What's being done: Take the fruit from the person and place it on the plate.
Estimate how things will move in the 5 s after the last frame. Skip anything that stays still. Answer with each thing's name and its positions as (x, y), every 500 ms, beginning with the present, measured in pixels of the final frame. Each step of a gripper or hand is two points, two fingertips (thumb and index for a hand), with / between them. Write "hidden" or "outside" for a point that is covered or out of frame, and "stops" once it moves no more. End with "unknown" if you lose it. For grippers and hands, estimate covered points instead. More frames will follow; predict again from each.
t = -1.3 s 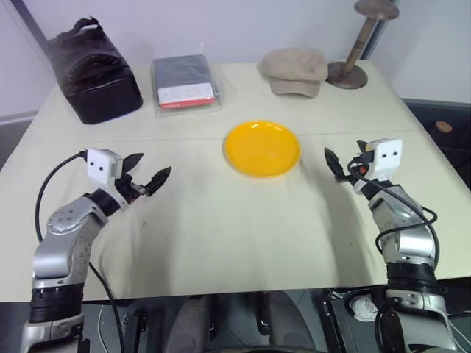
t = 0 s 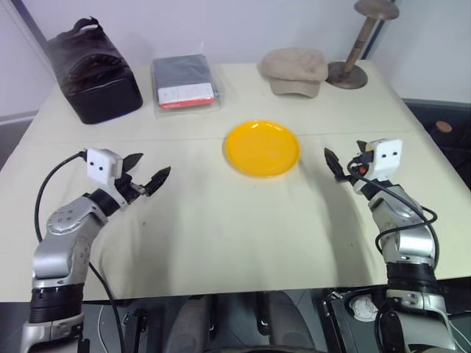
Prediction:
orange cylindrical fruit piece: hidden hidden (213, 95) (207, 108) (213, 111) (211, 113) (210, 114) (224, 123) (245, 133) (250, 144) (249, 152)
left gripper: (144, 154)/(171, 167) (144, 154)/(171, 167) (142, 153)/(170, 166) (142, 130)/(171, 148) (167, 110)/(193, 131) (189, 103)/(212, 123) (198, 103)/(218, 121) (219, 112)/(237, 128) (242, 121)/(258, 137) (236, 106)/(256, 123) (204, 74)/(230, 90)
right gripper: (325, 148)/(357, 141) (324, 149)/(356, 142) (315, 153)/(345, 143) (291, 163)/(315, 144) (279, 165)/(301, 143) (277, 163)/(301, 142) (278, 163)/(302, 143) (279, 163)/(304, 144) (283, 163)/(310, 145) (286, 162)/(314, 145) (287, 160)/(315, 143)
human hand: outside outside (211, 82)/(217, 104) (204, 95)/(212, 117) (210, 98)/(218, 120) (210, 97)/(219, 122) (210, 92)/(219, 123) (303, 107)/(311, 128) outside outside outside

